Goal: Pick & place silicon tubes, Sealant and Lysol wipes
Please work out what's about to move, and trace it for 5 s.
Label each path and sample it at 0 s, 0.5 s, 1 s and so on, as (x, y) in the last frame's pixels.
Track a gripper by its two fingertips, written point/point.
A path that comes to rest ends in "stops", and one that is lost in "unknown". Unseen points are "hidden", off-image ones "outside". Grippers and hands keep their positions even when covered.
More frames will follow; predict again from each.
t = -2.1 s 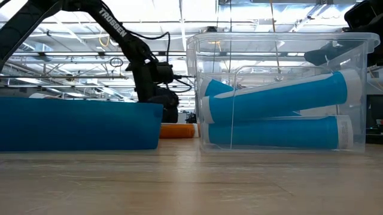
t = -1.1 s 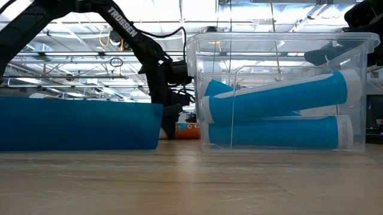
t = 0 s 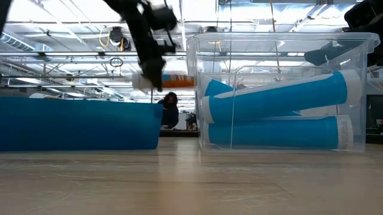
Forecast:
orange sealant tube: (163, 81) (111, 27) (66, 29) (38, 49) (40, 58) (60, 71) (66, 88) (73, 106) (75, 113) stops
robot's left gripper: (161, 86)/(165, 89) (117, 40)/(122, 37) (51, 42)/(56, 36) (0, 60)/outside (10, 66)/outside (48, 87)/(40, 85) (73, 95)/(72, 95) (134, 56)/(138, 55) outside (94, 15)/(95, 3) (91, 30)/(86, 17)

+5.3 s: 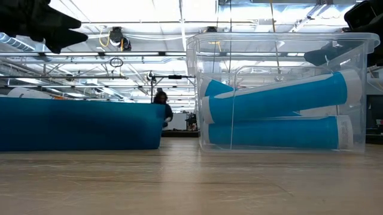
robot's left gripper: (90, 34)/(83, 21) (89, 40)/(82, 28) (91, 63)/(87, 54) (91, 65)/(87, 55) (90, 71)/(87, 61) stops

